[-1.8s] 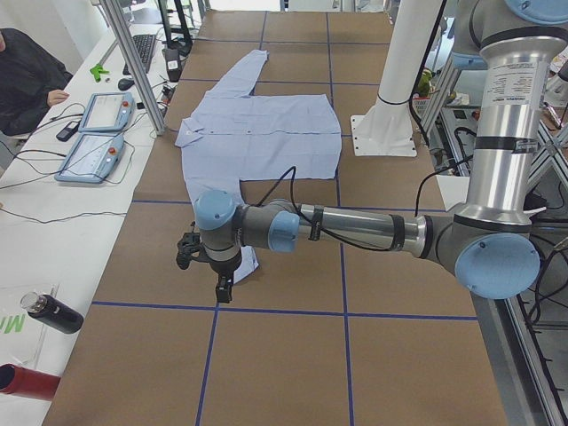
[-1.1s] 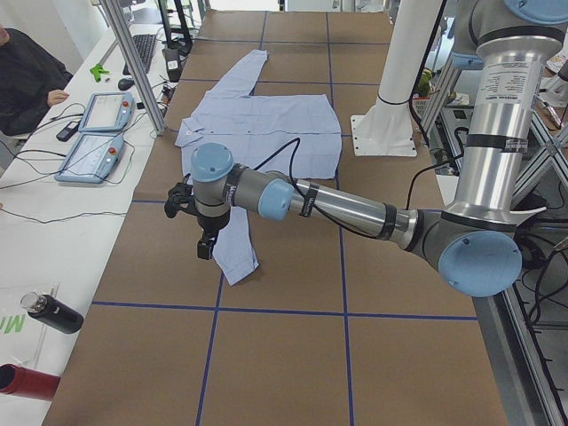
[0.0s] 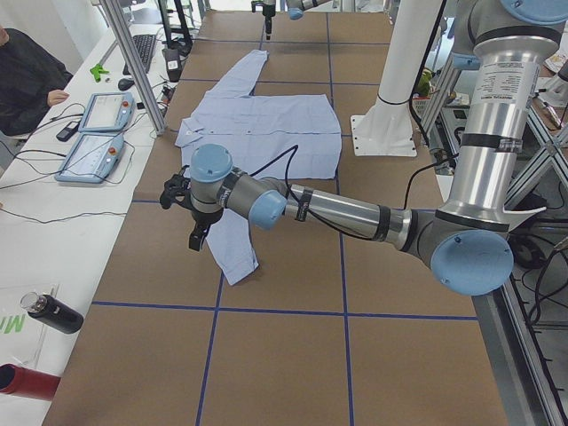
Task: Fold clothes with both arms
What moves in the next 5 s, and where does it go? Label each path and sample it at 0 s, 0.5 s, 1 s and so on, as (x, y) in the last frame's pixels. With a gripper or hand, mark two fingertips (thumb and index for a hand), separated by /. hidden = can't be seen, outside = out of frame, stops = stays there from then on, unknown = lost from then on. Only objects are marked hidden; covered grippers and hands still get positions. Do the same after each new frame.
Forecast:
hand on the left: (64, 91)/(69, 96) (64, 91)/(69, 96) (64, 91)/(69, 96) (63, 91)/(68, 96) (60, 85)/(65, 92) (39, 49)/(43, 55) outside outside outside outside (21, 55)/(30, 66)
hand on the right: outside outside outside outside outside (86, 60)/(91, 56) (94, 63)/(100, 58) (103, 66)/(108, 61) (90, 62)/(93, 58) (57, 51)/(56, 51) (25, 39)/(19, 43)
robot's right gripper: (269, 41)/(268, 35) (266, 50)/(265, 44) (267, 57)/(266, 50) (267, 59)/(266, 52) (267, 59)/(266, 53) (265, 58)/(265, 55) (262, 54)/(262, 53) (257, 46)/(257, 46) (242, 41)/(242, 41) (225, 36)/(225, 36) (222, 40)/(222, 40)

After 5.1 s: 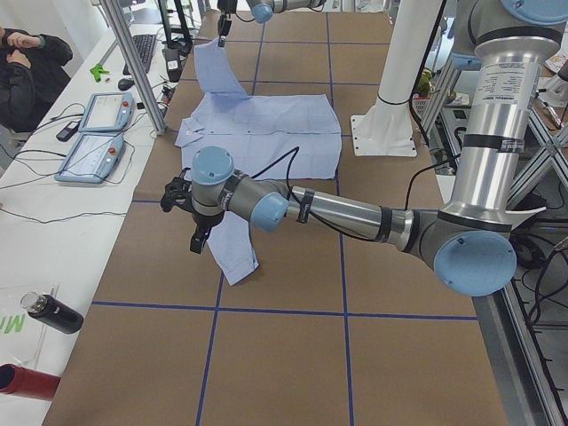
hand on the left: (21, 55)/(30, 66) (26, 54)/(34, 66) (30, 53)/(37, 66) (29, 52)/(36, 67) (27, 51)/(33, 67) (24, 51)/(30, 67) (33, 56)/(40, 69) (41, 61)/(49, 72) (50, 65)/(58, 75) (51, 61)/(58, 71) (51, 57)/(58, 67)
hand on the right: (16, 36)/(9, 41) (19, 35)/(12, 39) (22, 33)/(15, 38) (22, 30)/(16, 34) (22, 25)/(15, 29) (22, 21)/(15, 24) (24, 26)/(19, 31) (26, 31)/(22, 39) (27, 36)/(26, 46) (26, 32)/(23, 40) (25, 28)/(21, 34)
robot's left gripper: (199, 248)/(212, 221) (200, 249)/(213, 222) (200, 250)/(213, 223) (200, 250)/(213, 223) (200, 250)/(213, 223) (200, 250)/(213, 223) (200, 251)/(212, 224) (200, 254)/(209, 226) (220, 260)/(221, 233) (243, 260)/(239, 236) (249, 275)/(244, 251)
robot's right gripper: (222, 45)/(221, 45) (221, 59)/(220, 59) (228, 80)/(228, 80) (231, 104)/(231, 103) (233, 118)/(233, 118) (240, 132)/(237, 128) (245, 134)/(239, 126) (242, 123)/(238, 114) (247, 98)/(246, 87) (253, 76)/(251, 65) (254, 66)/(251, 56)

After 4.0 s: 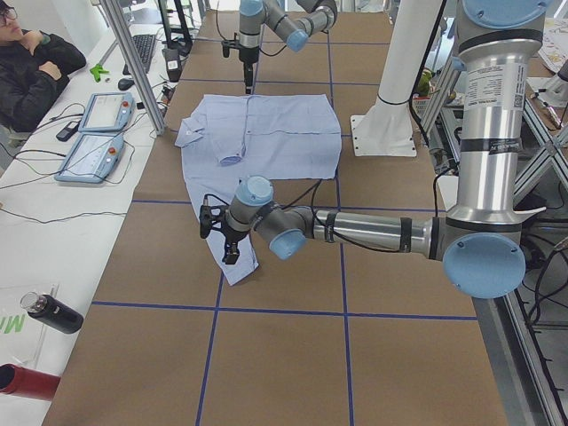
light blue shirt: (253, 155) (253, 155) (253, 155) (253, 155) (253, 155) (253, 155) (253, 155) (253, 154) (254, 151) (255, 148) (256, 144)
hand on the left: (51, 66)/(59, 75) (51, 61)/(58, 71) (51, 56)/(58, 67) (58, 60)/(64, 70) (69, 70)/(75, 80) outside outside outside outside outside outside
hand on the right: (27, 36)/(26, 46) (26, 32)/(23, 40) (25, 28)/(21, 33) (24, 29)/(20, 34) (27, 37)/(24, 42) (49, 47)/(50, 55) (70, 57)/(76, 68) (78, 61)/(86, 73) stops
robot's left gripper: (222, 260)/(222, 233) (244, 260)/(239, 237) (249, 275)/(244, 252) (249, 278)/(244, 255) (252, 277)/(247, 256) (252, 276)/(248, 257) (250, 272)/(248, 261) (249, 264)/(249, 263) (252, 244)/(252, 243) (247, 204)/(247, 203) (238, 146)/(238, 145)
robot's right gripper: (247, 97)/(246, 86) (253, 75)/(251, 64) (254, 66)/(251, 55) (254, 64)/(252, 54) (254, 64)/(252, 54) (254, 64)/(252, 54) (254, 64)/(251, 54) (254, 64)/(251, 53) (255, 60)/(253, 49) (255, 54)/(255, 43) (258, 48)/(256, 37)

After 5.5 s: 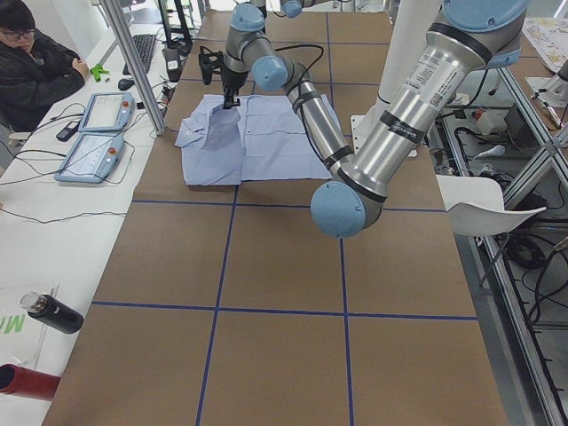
hand on the right: (79, 62)/(87, 75) (79, 62)/(87, 75) (79, 62)/(87, 75) (79, 62)/(87, 75) (79, 62)/(87, 75) (79, 62)/(87, 75) (79, 62)/(87, 75) (52, 42)/(53, 51) (21, 21)/(14, 24) (51, 54)/(49, 66) (54, 63)/(52, 75)
robot's left gripper: (227, 111)/(227, 110) (222, 92)/(221, 91) (221, 87)/(220, 86) (226, 86)/(226, 86) (234, 85)/(234, 85) (236, 92)/(236, 92) (245, 97)/(245, 96) (253, 98)/(253, 97) (257, 94)/(257, 93) (252, 97)/(253, 96) (251, 98)/(251, 97)

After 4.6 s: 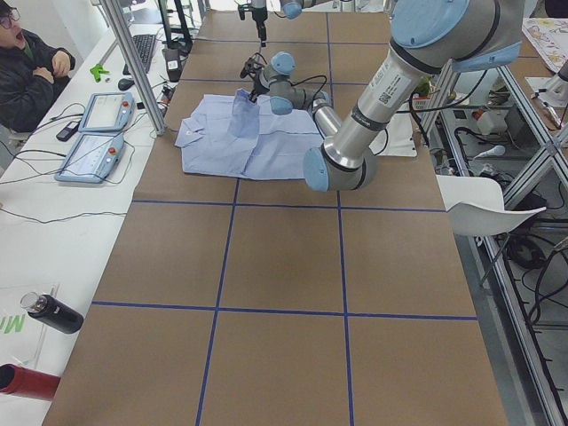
hand on the left: (46, 71)/(53, 81) (39, 62)/(46, 73) (31, 54)/(39, 66) (32, 56)/(39, 68) outside outside outside outside outside outside outside
hand on the right: (56, 59)/(55, 73) (54, 64)/(52, 76) (52, 68)/(48, 79) (48, 59)/(42, 67) (42, 49)/(37, 49) (36, 41)/(34, 34) (31, 35)/(31, 21) stops
robot's left gripper: (251, 97)/(252, 96) (252, 97)/(252, 97) (258, 97)/(259, 97) (262, 98)/(263, 97) (263, 95)/(268, 91) (260, 97)/(272, 85) (254, 103)/(267, 90) (256, 116)/(269, 102) (263, 126)/(275, 112) stops
robot's right gripper: (264, 47)/(261, 39) (265, 47)/(262, 39) (265, 47)/(262, 39) (265, 48)/(262, 39) (265, 48)/(262, 39) (265, 48)/(263, 40) (271, 56)/(270, 50) (285, 71)/(284, 65) (303, 89)/(303, 82) (317, 93)/(317, 84) (321, 98)/(320, 89)

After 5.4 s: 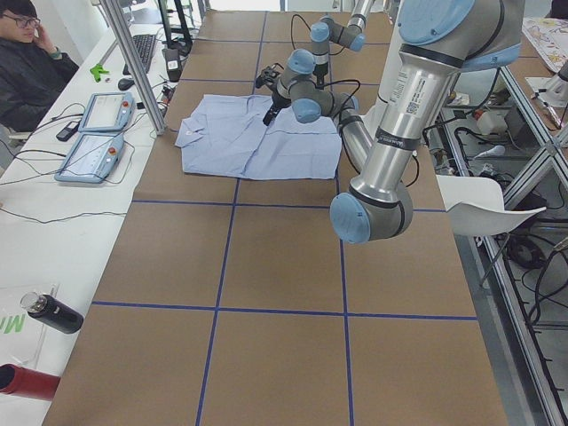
hand on the right: (35, 37)/(35, 24) (34, 37)/(35, 23) (34, 37)/(35, 23) (34, 37)/(35, 23) (34, 37)/(35, 23) (35, 37)/(35, 23) (35, 37)/(35, 23) (35, 36)/(35, 23) (38, 34)/(37, 21) (43, 32)/(40, 19) (48, 29)/(43, 17)

